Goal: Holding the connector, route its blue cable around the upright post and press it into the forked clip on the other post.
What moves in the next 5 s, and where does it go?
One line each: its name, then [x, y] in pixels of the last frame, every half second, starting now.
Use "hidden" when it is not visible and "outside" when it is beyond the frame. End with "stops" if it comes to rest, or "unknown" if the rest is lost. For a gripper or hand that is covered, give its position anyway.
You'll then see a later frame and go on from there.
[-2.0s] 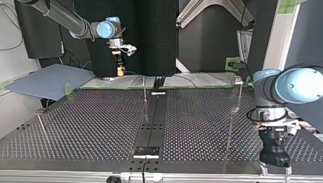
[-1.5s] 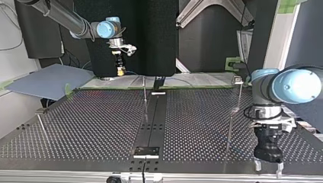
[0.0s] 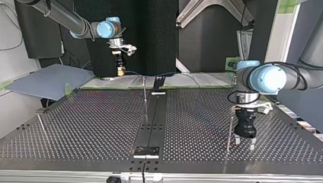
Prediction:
robot's left gripper: [246, 145] [238, 133] [239, 130] [244, 132] [248, 127] [265, 126] [277, 140] [262, 129] [250, 113] [247, 104] [248, 98]

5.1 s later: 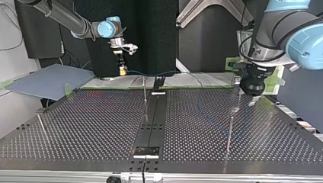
robot's left gripper: [248, 98] [249, 98] [256, 100] [246, 95] [221, 85] [208, 82] [202, 91] [207, 101] [213, 111] [216, 119] [216, 124]

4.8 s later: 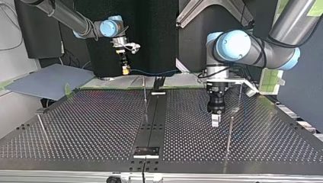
robot's left gripper: [217, 122] [214, 124] [212, 121] [210, 114] [208, 110] [203, 101] [204, 97] [204, 93] [204, 84] [204, 83] [203, 82]

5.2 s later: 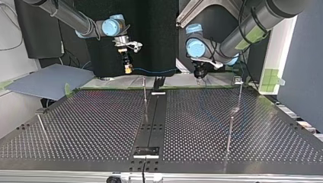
robot's left gripper: [202, 81] [199, 79] [195, 78] [193, 77] [185, 75] [175, 74] [169, 75] [165, 76] [160, 78] stops

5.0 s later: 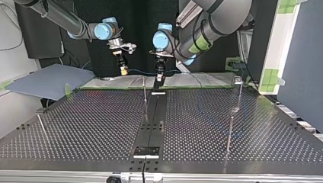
blue cable with connector: [201, 94] [201, 94] [201, 94] [200, 94] [199, 94] [196, 94] [193, 94] [191, 95] stops
robot's right gripper: [127, 74] [127, 73] [127, 73] [127, 74] [125, 74] [122, 71] [113, 73] [116, 75] [117, 75] [116, 75] [116, 77]

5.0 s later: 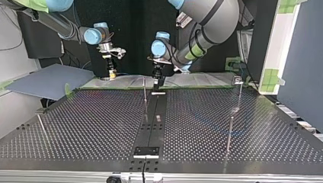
robot's left gripper: [156, 83] [155, 85] [156, 88] [156, 88] [157, 88] [156, 93] [156, 91] [156, 86] [158, 78] [159, 80] [158, 84]
robot's right gripper: [116, 77] [114, 80] [112, 83] [112, 83] [113, 86] [112, 89] [113, 88] [114, 87] stops

